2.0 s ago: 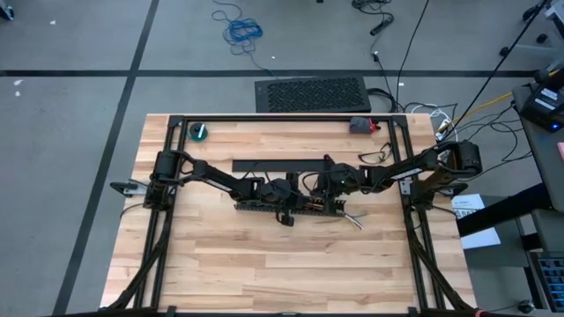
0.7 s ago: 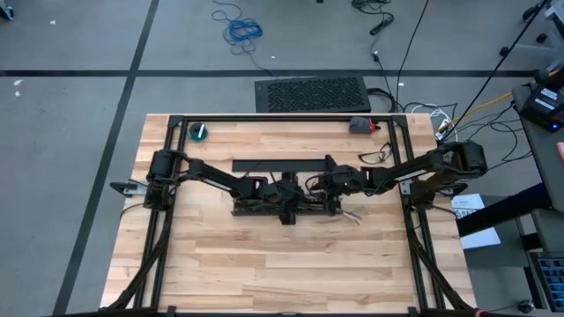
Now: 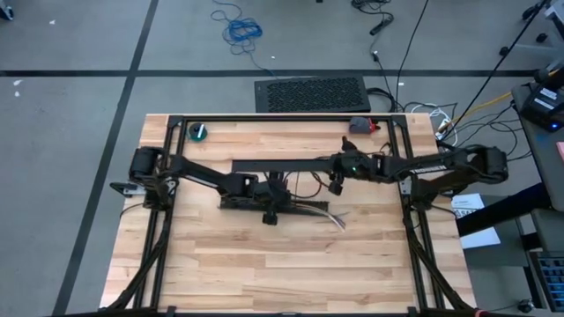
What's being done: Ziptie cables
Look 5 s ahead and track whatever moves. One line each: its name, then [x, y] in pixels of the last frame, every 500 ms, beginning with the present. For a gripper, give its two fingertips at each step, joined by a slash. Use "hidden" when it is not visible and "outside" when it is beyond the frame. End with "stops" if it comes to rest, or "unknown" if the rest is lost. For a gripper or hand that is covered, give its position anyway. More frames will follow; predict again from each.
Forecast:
flat black duct cover: [281, 166] [281, 166] [281, 166] [281, 158] [284, 158] [285, 157] [287, 157] [289, 155] [304, 161] [315, 173] [316, 173]
robot's left gripper: [289, 198]/[288, 200] [284, 192]/[284, 194] [280, 174]/[280, 176] [267, 147]/[270, 155] [264, 141]/[267, 149] [270, 143]/[272, 153] [273, 150]/[274, 160] [276, 156]/[276, 156] [293, 149]/[293, 150] [299, 159]/[299, 159] [298, 159]/[298, 159]
robot's right gripper: [322, 170]/[325, 162] [317, 158]/[320, 151] [313, 161]/[314, 154] [313, 163]/[313, 163] [318, 158]/[318, 158] [323, 162]/[323, 162] [323, 163]/[323, 163] [325, 163]/[325, 163] [334, 169]/[335, 162] [318, 176]/[321, 160] [309, 180]/[312, 164]

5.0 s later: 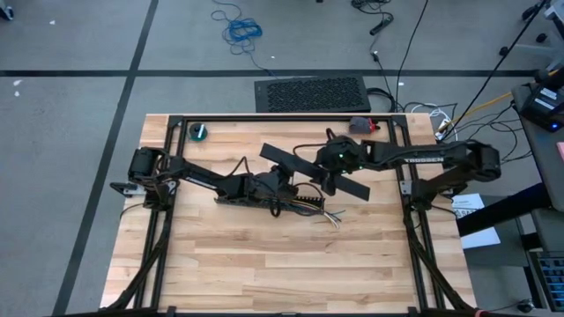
black slotted cable duct: [270, 201] [270, 201] [270, 201] [270, 201] [270, 201] [271, 200] [271, 199] [251, 195] [236, 194] stops
flat black duct cover: [316, 173] [316, 169] [330, 164] [351, 165] [368, 182] [368, 180] [368, 180] [368, 180] [354, 184] [341, 184] [339, 185]
multicolored wire bundle: [288, 203] [288, 203] [288, 203] [288, 203] [288, 203] [289, 202] [289, 201] [269, 194] [255, 194] stops
long black zip tie: [293, 173] [293, 173] [293, 173] [293, 173] [293, 173] [293, 171] [293, 166] [271, 164] [252, 163] stops
short black zip tie: [239, 180] [239, 180] [239, 180] [239, 180] [239, 180] [239, 180] [239, 180] [218, 180] [204, 180] stops
robot's left gripper: [298, 159]/[298, 159] [298, 157]/[298, 157] [264, 133]/[266, 141] [265, 165]/[268, 175] [308, 203]/[307, 219] [312, 191]/[312, 207] [311, 193]/[311, 208] [289, 188]/[289, 197] [274, 188]/[274, 198] [276, 181]/[277, 197] [285, 182]/[286, 198]
robot's right gripper: [309, 180]/[312, 164] [311, 176]/[313, 165] [325, 171]/[327, 161] [344, 172]/[347, 161] [359, 189]/[361, 177] [360, 187]/[362, 175] [360, 187]/[362, 175] [359, 187]/[361, 176] [342, 192]/[342, 180] [333, 194]/[333, 182] [332, 192]/[332, 181]

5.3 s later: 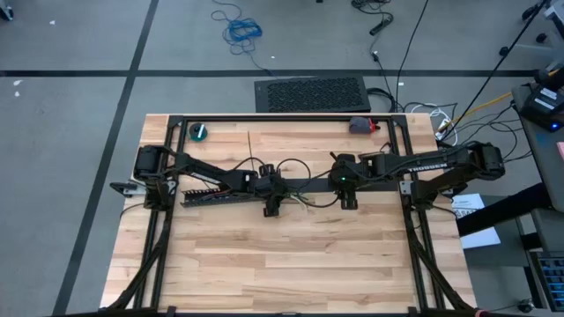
robot's right gripper: [334, 193]/[333, 181] [332, 195]/[331, 183] [330, 192]/[329, 181] [330, 191]/[329, 180] [332, 193]/[331, 182] [331, 197]/[329, 186] [331, 198]/[329, 184] [333, 198]/[330, 183] [316, 198]/[315, 182] [313, 201]/[312, 186] [316, 197]/[316, 181]

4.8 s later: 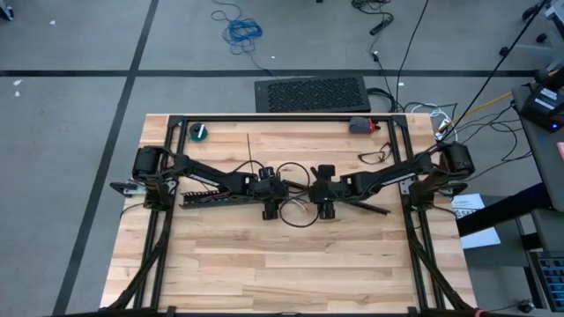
flat black duct cover: [336, 197] [337, 192] [337, 192] [337, 190] [338, 187] [337, 183] [334, 180] [332, 177] [332, 175] [331, 180] [330, 186]
robot's left gripper: [280, 188]/[281, 201] [280, 188]/[281, 201] [280, 188]/[281, 201] [281, 187]/[282, 200] [288, 187]/[289, 201] [283, 186]/[285, 204] [285, 166]/[288, 184] [291, 168]/[292, 184] [291, 175]/[291, 176] [290, 171]/[290, 171] [295, 177]/[295, 177]
robot's right gripper: [313, 200]/[313, 185] [321, 195]/[322, 180] [326, 187]/[328, 177] [331, 184]/[332, 181] [333, 179]/[333, 179] [335, 173]/[335, 173] [331, 171]/[331, 171] [327, 173]/[327, 173] [325, 173]/[325, 173] [323, 181]/[324, 172] [316, 191]/[316, 174]

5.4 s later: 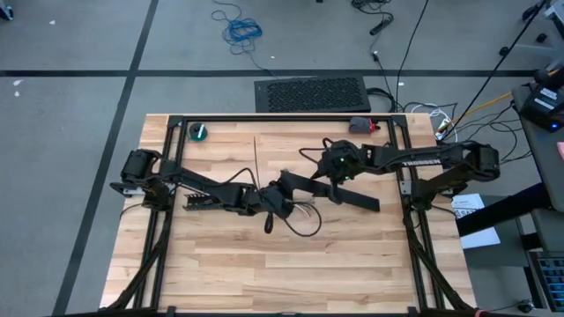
robot's left gripper: [297, 179]/[297, 180] [298, 180]/[298, 180] [279, 178]/[278, 184] [280, 194]/[278, 211] [280, 190]/[280, 205] stops
robot's right gripper: [312, 195]/[311, 179] [313, 192]/[312, 181] [316, 189]/[315, 178] [320, 195]/[319, 184] [320, 202]/[319, 190] [319, 197]/[317, 184] [315, 195]/[314, 183] [315, 194]/[315, 182] [315, 198]/[314, 186] stops

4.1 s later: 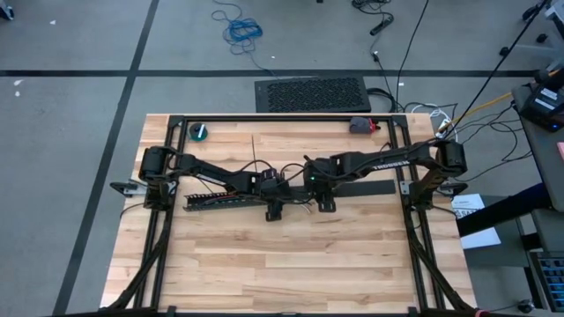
robot's right gripper: [316, 199]/[315, 187] [315, 198]/[313, 186] [314, 198]/[312, 185] [313, 200]/[312, 186] [312, 199]/[310, 186] [313, 198]/[312, 185] [313, 200]/[311, 185] [312, 195]/[310, 179] [320, 194]/[320, 178] [320, 179]/[323, 162] [314, 211]/[316, 196]

